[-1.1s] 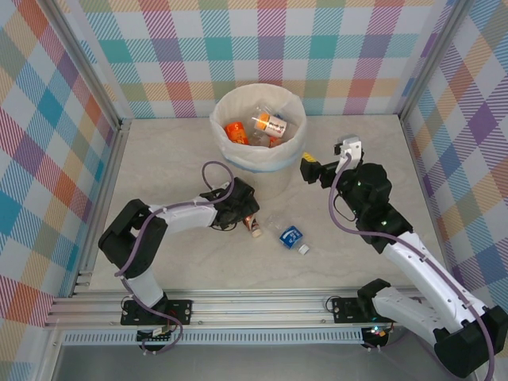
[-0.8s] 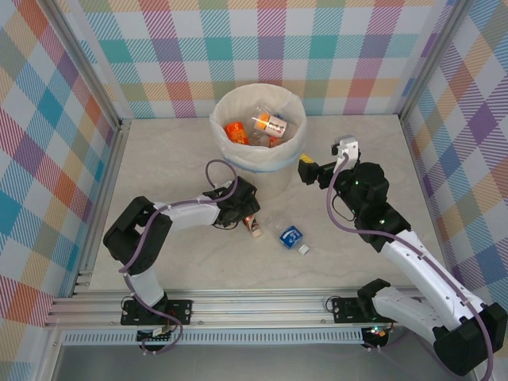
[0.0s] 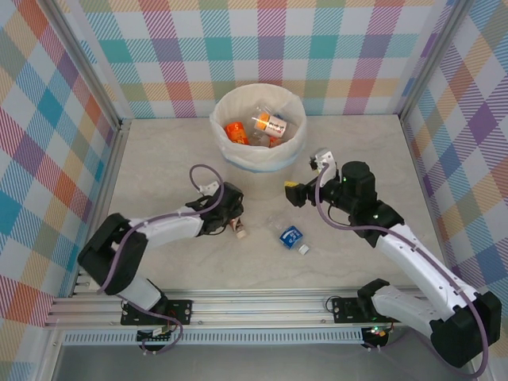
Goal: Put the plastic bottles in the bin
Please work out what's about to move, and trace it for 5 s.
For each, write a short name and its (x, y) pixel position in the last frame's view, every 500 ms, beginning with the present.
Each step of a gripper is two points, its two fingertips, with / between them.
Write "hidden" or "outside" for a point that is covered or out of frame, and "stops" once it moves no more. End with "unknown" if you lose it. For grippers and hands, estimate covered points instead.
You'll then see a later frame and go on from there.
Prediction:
brown-labelled plastic bottle: (231, 216) (197, 179) (208, 127) (227, 110) (235, 121) (242, 129) stops
clear bottle with blue label: (286, 233) (286, 233) (286, 233) (286, 233) (286, 233) (286, 233) (286, 233) (286, 232) (285, 227) (280, 213) (273, 182)
robot's left gripper: (222, 203)/(235, 196) (178, 174)/(190, 165) (193, 103)/(208, 98) (220, 83)/(238, 85) (215, 87)/(247, 92) (194, 104)/(227, 105) (176, 143)/(206, 134) (165, 159)/(191, 145) (162, 166)/(186, 150) (165, 169)/(188, 152) (165, 169)/(187, 151)
robot's right gripper: (287, 180)/(311, 164) (279, 188)/(301, 171) (281, 186)/(304, 169) (289, 184)/(314, 168) (290, 190)/(314, 173) (285, 208)/(305, 190) (284, 230)/(299, 208) (280, 243)/(291, 223) (278, 239)/(286, 225) (269, 220)/(278, 206) (258, 192)/(268, 176)

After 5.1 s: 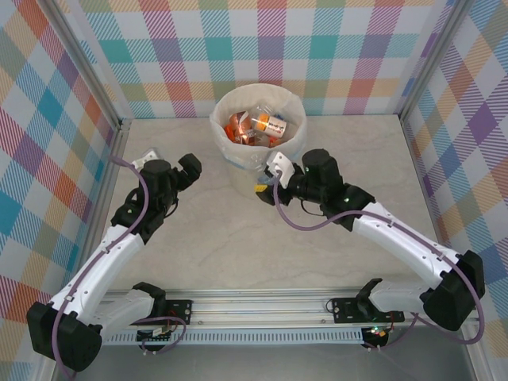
clear bottle with blue label: (271, 176) (266, 105) (275, 83) (274, 101) stops
robot's left gripper: (165, 170)/(187, 152) (160, 176)/(181, 157) (155, 181)/(175, 161) (154, 184)/(174, 164) (153, 185)/(173, 165) (154, 186)/(173, 166) (152, 187)/(172, 166) (124, 196)/(148, 176) (136, 203)/(161, 189) (152, 188)/(178, 182) (153, 189)/(179, 183)
robot's right gripper: (256, 181)/(266, 165) (253, 111)/(269, 95) (267, 88)/(282, 74) (260, 90)/(283, 68) (262, 86)/(288, 65) (248, 87)/(272, 72) (226, 85)/(244, 69) (287, 123)/(318, 108) (350, 190)/(379, 194) (335, 183)/(363, 182) (340, 179)/(367, 180)

